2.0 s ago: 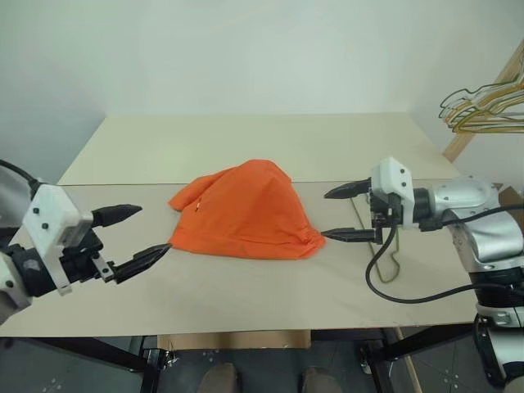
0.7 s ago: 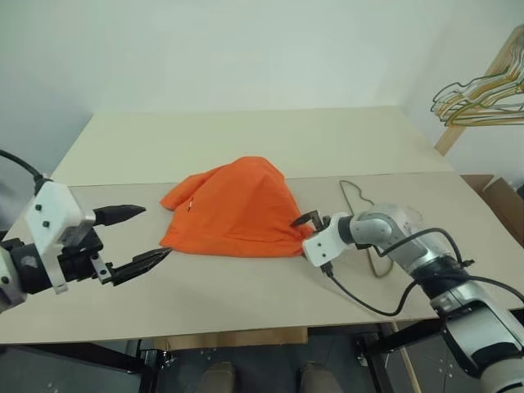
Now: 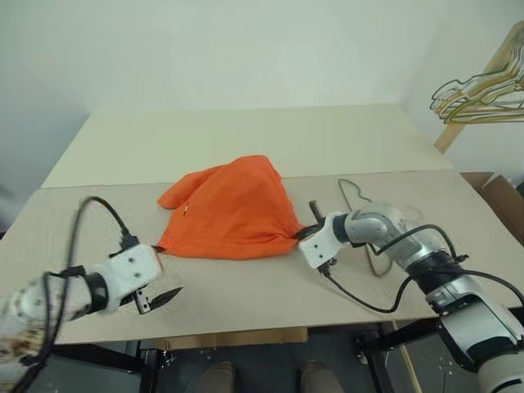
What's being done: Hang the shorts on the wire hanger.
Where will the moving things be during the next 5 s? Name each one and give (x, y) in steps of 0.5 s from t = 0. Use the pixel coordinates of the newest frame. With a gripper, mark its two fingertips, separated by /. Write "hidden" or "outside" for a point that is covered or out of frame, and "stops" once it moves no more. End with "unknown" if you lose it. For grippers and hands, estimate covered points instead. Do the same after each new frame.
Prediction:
orange shorts: (232, 212) (230, 214) (229, 207) (218, 227) (203, 79) (210, 109) (210, 210) (213, 245) (220, 265) (231, 263) (233, 262)
olive-green wire hanger: (371, 225) (372, 226) (365, 223) (356, 221) (347, 218) (328, 215) (315, 213) (327, 214) (342, 217) (354, 218) (357, 221)
left gripper: (165, 249)/(183, 287) (174, 223)/(178, 252) (174, 228)/(177, 235) (151, 249)/(147, 255) outside outside (153, 282)/(151, 293) (153, 329)/(149, 356) (157, 316)/(155, 353) (214, 204)/(222, 229) (238, 199)/(243, 222)
right gripper: (292, 237)/(296, 241) (289, 237)/(293, 242) (292, 233)/(294, 239) (293, 233)/(296, 242) (270, 40)/(273, 46) (285, 87)/(288, 93) (286, 206)/(289, 214) (309, 241)/(315, 255) (334, 240)/(336, 257) (360, 230)/(357, 236) (368, 234)/(365, 239)

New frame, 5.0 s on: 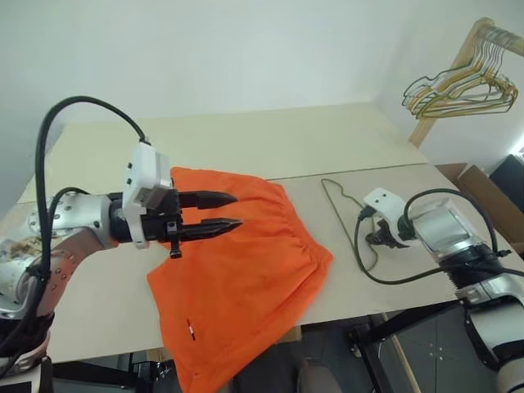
orange shorts: (233, 262) (231, 264) (229, 264) (222, 265) (205, 272) (195, 277) (195, 277) (195, 277) (196, 276) (198, 275) (201, 274)
olive-green wire hanger: (357, 221) (347, 234) (345, 216) (325, 162) (287, 129) (278, 133) (270, 135) (267, 132) (267, 146) (266, 166) (266, 165)
left gripper: (238, 199)/(243, 222) (232, 199)/(237, 222) (230, 199)/(237, 221) (220, 164)/(227, 185) (218, 133)/(225, 149) (226, 156)/(237, 180) (228, 172)/(239, 197) (229, 175)/(234, 184) (224, 184)/(227, 190) (216, 195)/(219, 200) (218, 190)/(220, 201)
right gripper: (368, 234)/(365, 239) (362, 234)/(359, 239) (353, 219)/(355, 223) (350, 166)/(350, 171) (325, 111)/(324, 116) (316, 112)/(315, 117) (308, 108)/(307, 113) (307, 108)/(306, 113) (312, 128)/(311, 147) (319, 157)/(319, 192) (310, 176)/(309, 198)

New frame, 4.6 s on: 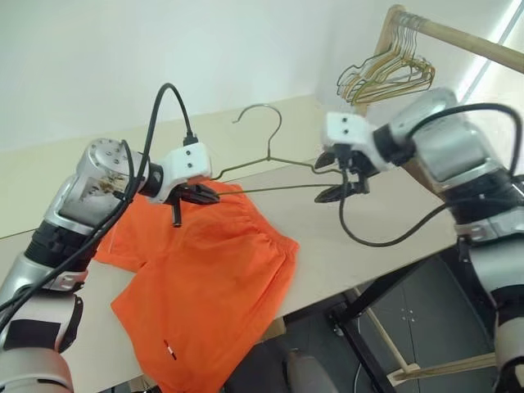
orange shorts: (198, 275) (201, 274) (205, 272) (211, 270) (220, 266) (226, 263) (224, 263) (217, 263) (208, 264) (208, 264) (199, 271)
olive-green wire hanger: (268, 166) (265, 165) (274, 169) (323, 197) (348, 224) (346, 228) (340, 228) (330, 231) (311, 230) (322, 234) (292, 233)
left gripper: (218, 195)/(220, 201) (218, 189)/(220, 201) (210, 176)/(216, 198) (193, 163)/(205, 201) (203, 187)/(210, 233) (204, 196)/(212, 241) (203, 198)/(213, 242) (202, 198)/(212, 242) (202, 198)/(210, 242) (199, 198)/(209, 242) (205, 201)/(214, 246)
right gripper: (314, 167)/(314, 201) (308, 179)/(308, 197) (313, 195)/(311, 201) (347, 231)/(346, 236) (361, 262)/(360, 267) (363, 267)/(362, 272) (356, 267)/(355, 272) (345, 270)/(343, 275) (325, 267)/(323, 272) (340, 273)/(338, 278) (310, 270)/(309, 275)

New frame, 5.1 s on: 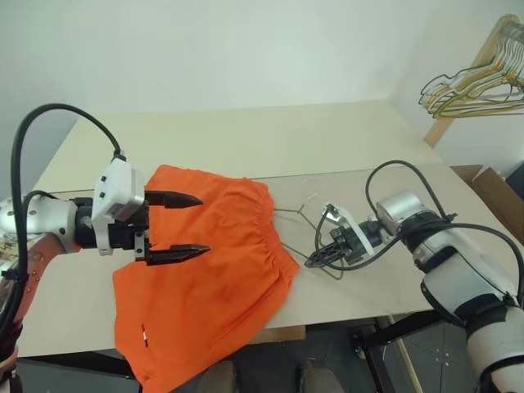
orange shorts: (201, 268) (200, 265) (198, 263) (196, 260) (190, 268) (180, 275) (173, 281) (173, 280) (173, 278) (172, 276) (169, 275)
olive-green wire hanger: (293, 225) (286, 216) (280, 207) (279, 185) (271, 188) (263, 192) (258, 194) (253, 188) (248, 176) (245, 163) (242, 158)
left gripper: (203, 203)/(211, 248) (201, 203)/(209, 248) (199, 203)/(208, 248) (196, 185)/(206, 230) (191, 157)/(199, 203) (199, 180)/(202, 220) (204, 204)/(205, 229) (203, 211)/(206, 218) (203, 205)/(206, 210) (203, 199)/(206, 204) (200, 195)/(203, 200)
right gripper: (306, 260)/(305, 265) (293, 249)/(292, 253) (279, 237)/(279, 241) (286, 226)/(285, 230) (298, 228)/(296, 233) (297, 226)/(295, 231) (297, 223)/(295, 229) (298, 207)/(296, 219) (326, 175)/(315, 198) (331, 189)/(313, 214) (269, 252)/(256, 267)

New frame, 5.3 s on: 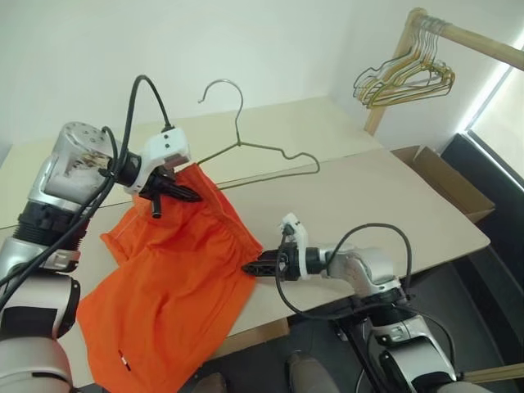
orange shorts: (169, 274) (169, 274) (195, 282) (221, 281) (225, 279) (225, 279) (226, 279) (226, 279) (226, 278) (222, 275) (226, 267)
olive-green wire hanger: (242, 157) (241, 154) (232, 179) (223, 205) (219, 196) (216, 205) (212, 204) (209, 214) (211, 223) (208, 218) (212, 207)
left gripper: (199, 195)/(202, 200) (200, 194)/(203, 199) (193, 217)/(196, 222) (180, 235)/(183, 239) (179, 228)/(183, 233) (176, 236)/(179, 240) (174, 235)/(178, 239) (171, 241)/(174, 245) (170, 241)/(174, 245) (167, 238)/(170, 242) (171, 228)/(174, 232)
right gripper: (252, 259)/(242, 268) (245, 260)/(242, 264) (270, 242)/(269, 246) (296, 230)/(294, 234) (299, 228)/(298, 232) (300, 228)/(298, 232) (301, 228)/(300, 232) (301, 229)/(301, 233) (303, 226)/(302, 231) (309, 211)/(305, 226) (308, 188)/(300, 214)

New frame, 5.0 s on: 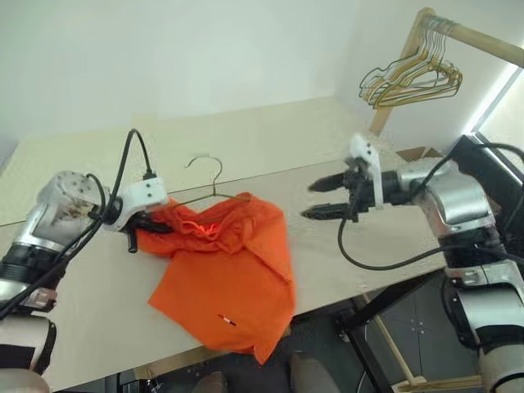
orange shorts: (226, 267) (236, 262) (245, 258) (247, 258) (258, 260) (300, 242) (350, 214) (422, 192) (434, 201) (444, 205) (454, 212)
olive-green wire hanger: (212, 207) (223, 201) (234, 195) (236, 192) (260, 192) (335, 179) (419, 160) (501, 127) (517, 147) hidden hidden
left gripper: (171, 228)/(174, 232) (180, 221)/(183, 225) (189, 214)/(191, 218) (191, 213)/(193, 218) (187, 177)/(190, 208) (191, 138)/(205, 170) (223, 113)/(243, 138) (228, 116)/(249, 143) (226, 119)/(246, 147) (220, 123)/(241, 152) (213, 127)/(235, 157)
right gripper: (308, 188)/(300, 214) (294, 191)/(289, 215) (281, 194)/(277, 216) (279, 205)/(278, 210) (300, 217)/(298, 223) (352, 212)/(351, 218) (405, 194)/(404, 199) (459, 159)/(459, 164) (469, 170)/(470, 175) (462, 134)/(485, 137) (451, 88)/(502, 89)

